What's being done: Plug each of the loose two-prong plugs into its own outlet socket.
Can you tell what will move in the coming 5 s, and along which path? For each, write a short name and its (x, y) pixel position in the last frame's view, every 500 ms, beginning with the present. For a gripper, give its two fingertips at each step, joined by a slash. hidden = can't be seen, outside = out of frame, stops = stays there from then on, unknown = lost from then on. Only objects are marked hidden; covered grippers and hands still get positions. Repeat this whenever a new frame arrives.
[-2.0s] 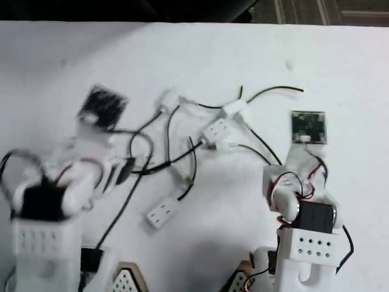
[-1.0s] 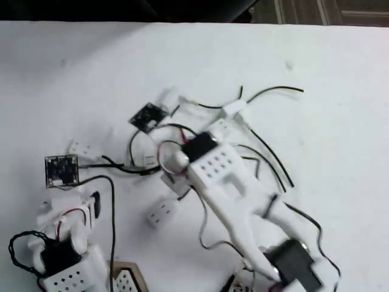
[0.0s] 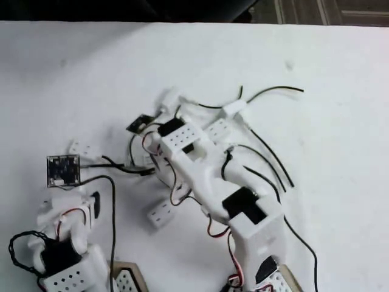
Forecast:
left gripper: (87, 193)/(96, 193) (87, 193)/(96, 193) (70, 179)/(89, 178) (72, 142)/(107, 133) (116, 139)/(145, 159) (109, 144)/(146, 150) (112, 172)/(143, 185) (131, 192)/(153, 212) (145, 199)/(163, 222) (152, 197)/(164, 218) (167, 186)/(176, 204)
right gripper: (174, 182)/(184, 172) (166, 176)/(175, 167) (156, 171)/(166, 163) (146, 177)/(159, 170) (144, 191)/(156, 183) (152, 175)/(165, 167) (213, 161)/(225, 158) (252, 157)/(263, 155) (257, 157)/(268, 155) stops

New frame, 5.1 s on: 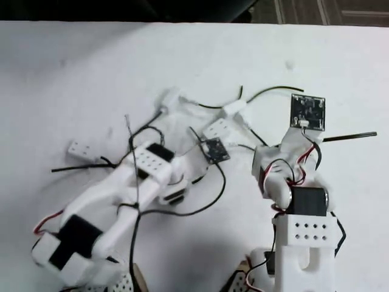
left gripper: (170, 184)/(179, 201) (173, 173)/(194, 200) (152, 165)/(164, 179) (109, 169)/(117, 172) (91, 184)/(100, 186) stops
right gripper: (259, 157)/(270, 155) (259, 157)/(270, 155) (245, 153)/(257, 151) (201, 168)/(214, 163) (169, 189)/(180, 183) (164, 189)/(175, 183) (169, 185)/(180, 178) (169, 186)/(179, 179) (167, 188)/(178, 181) stops

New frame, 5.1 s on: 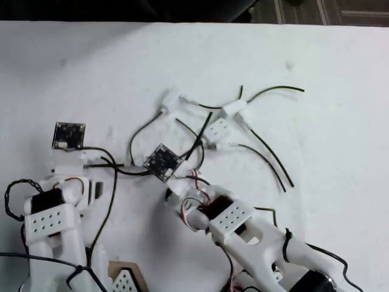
white two-prong plug with black cord: hidden hidden hidden hidden (196, 151) (195, 153) (193, 156) (191, 159) (190, 159) stops
white outlet socket with black cord: hidden hidden hidden hidden (202, 143) (201, 145) (200, 147) stops
right gripper: (168, 191)/(179, 184) (160, 156)/(171, 149) (153, 121)/(164, 115) (177, 127)/(188, 121) (201, 133)/(213, 127) (216, 141)/(229, 135) (225, 150)/(239, 145) (234, 159)/(250, 155) (229, 157)/(242, 150) (224, 154)/(233, 145) (220, 154)/(227, 144)

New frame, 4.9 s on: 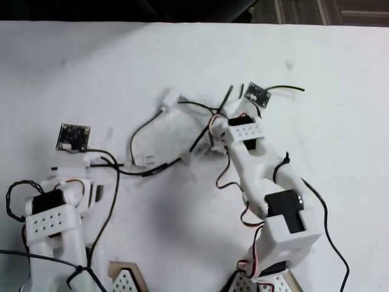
left gripper: (92, 189)/(101, 190) (92, 189)/(101, 190) (92, 189)/(101, 190) (92, 189)/(101, 190) (92, 189)/(101, 190) (92, 189)/(101, 190) (92, 189)/(101, 190) (92, 189)/(101, 190) (92, 189)/(101, 190) (92, 189)/(101, 190) (87, 180)/(99, 181)
right gripper: (221, 151)/(227, 141) (219, 165)/(227, 156) (218, 179)/(227, 171) (217, 192)/(227, 186) (204, 198)/(214, 191) (191, 204)/(201, 197) (182, 207)/(193, 200) (179, 198)/(189, 191) (179, 198)/(189, 191) (179, 200)/(190, 193) (176, 192)/(187, 185)

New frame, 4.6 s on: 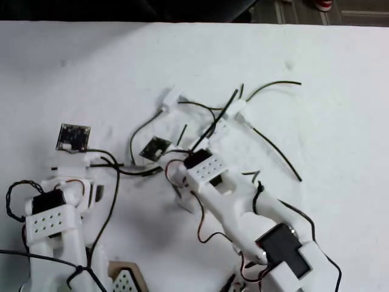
white two-prong plug with black cord: hidden hidden (177, 175) (169, 180) (159, 185) (152, 191) (156, 197) (160, 198) hidden (184, 190) (185, 190)
left gripper: (92, 189)/(101, 190) (85, 178)/(98, 179) (79, 167)/(95, 167) (89, 152)/(121, 151) (112, 158)/(145, 163) (116, 160)/(148, 166) (123, 166)/(153, 175) (127, 170)/(156, 183) (139, 179)/(166, 196) (101, 161)/(130, 165) (86, 142)/(108, 153)
right gripper: (179, 201)/(190, 193) (175, 190)/(186, 183) (171, 180)/(183, 173) (162, 184)/(175, 176) (152, 188)/(165, 180) (146, 195)/(158, 187) (148, 198)/(161, 191) (150, 200)/(163, 193) (150, 200)/(163, 193) (166, 188)/(176, 182) (170, 184)/(180, 179)

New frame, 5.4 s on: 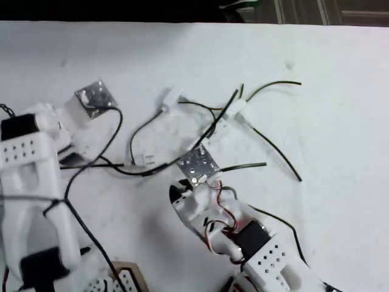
white two-prong plug with black cord: hidden hidden hidden hidden hidden hidden (188, 156) (188, 156) (195, 157) (206, 159) (207, 161)
white outlet socket with black cord: (198, 150) (198, 150) (198, 150) (198, 150) (198, 150) (198, 150) (198, 150) (198, 150) (198, 150) (202, 152) (206, 154)
white two-prong plug with black cord: (185, 191) (185, 191) (185, 191) (185, 191) (186, 193) (186, 193) (185, 194) (218, 172) (227, 167) stops
white outlet socket with black cord: (83, 151) (83, 151) (84, 150) (98, 151) (96, 161) (93, 161) (92, 146) (122, 146) hidden hidden hidden
left gripper: (70, 137)/(84, 159) (77, 138)/(87, 161) (81, 142)/(88, 159) (86, 151)/(91, 172) (91, 149)/(100, 169) (100, 153)/(107, 173) (98, 139)/(104, 158) (126, 139)/(134, 156) (150, 158)/(158, 174) (154, 168)/(163, 184) (153, 168)/(161, 184)
right gripper: (171, 186)/(181, 180) (171, 186)/(181, 180) (171, 186)/(181, 180) (171, 186)/(181, 180) (171, 187)/(182, 181) (171, 187)/(182, 181) (171, 188)/(181, 182) (205, 165)/(216, 161) (216, 158)/(228, 155) stops

